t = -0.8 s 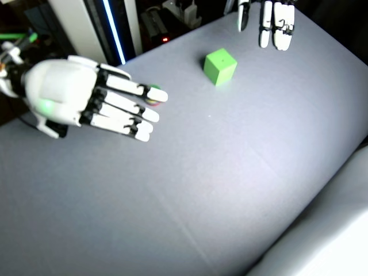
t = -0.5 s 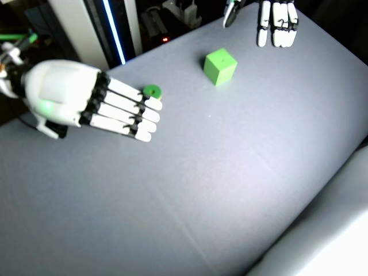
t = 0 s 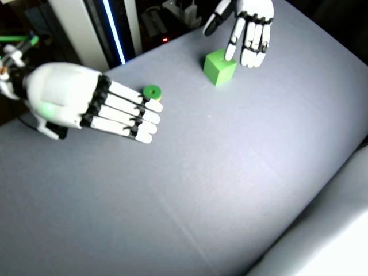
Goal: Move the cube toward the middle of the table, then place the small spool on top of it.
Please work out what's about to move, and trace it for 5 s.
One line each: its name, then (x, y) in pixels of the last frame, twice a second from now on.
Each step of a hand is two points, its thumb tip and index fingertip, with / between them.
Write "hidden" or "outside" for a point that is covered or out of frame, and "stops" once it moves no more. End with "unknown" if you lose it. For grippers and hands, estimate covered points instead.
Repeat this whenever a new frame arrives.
green cube: (220, 67) (223, 70) (225, 73) (229, 99) (213, 113) stops
left robot hand: (118, 90)/(162, 108) (119, 90)/(162, 108) (120, 91)/(162, 109) (120, 93)/(159, 112) (126, 90)/(166, 108) (130, 81)/(171, 94) (136, 72)/(178, 78) (141, 79)/(173, 82) (145, 85)/(169, 88) (147, 89)/(164, 92) (147, 89)/(161, 93)
right robot hand: (206, 34)/(228, 59) (214, 46)/(231, 71) (221, 58)/(234, 82) (226, 83)/(237, 109) (210, 98)/(219, 126) (218, 77)/(238, 99) (225, 53)/(254, 71) (230, 41)/(261, 52) (235, 32)/(267, 37) stops

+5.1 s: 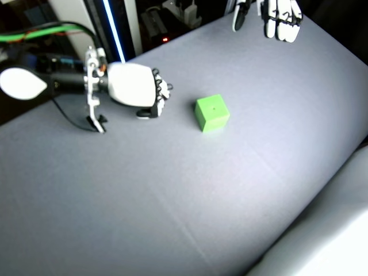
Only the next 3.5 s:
left robot hand: (147, 89)/(160, 93) (171, 91)/(188, 95) (198, 94)/(215, 98) (214, 97)/(230, 100) (213, 97)/(228, 100) (211, 97)/(227, 101) (207, 96)/(237, 100) (205, 95)/(247, 96)
right robot hand: (236, 30)/(270, 37) (235, 32)/(268, 38) (234, 32)/(266, 40) (234, 33)/(266, 42) (234, 33)/(266, 42) (233, 33)/(265, 43) (232, 35)/(264, 45) (233, 36)/(264, 46)

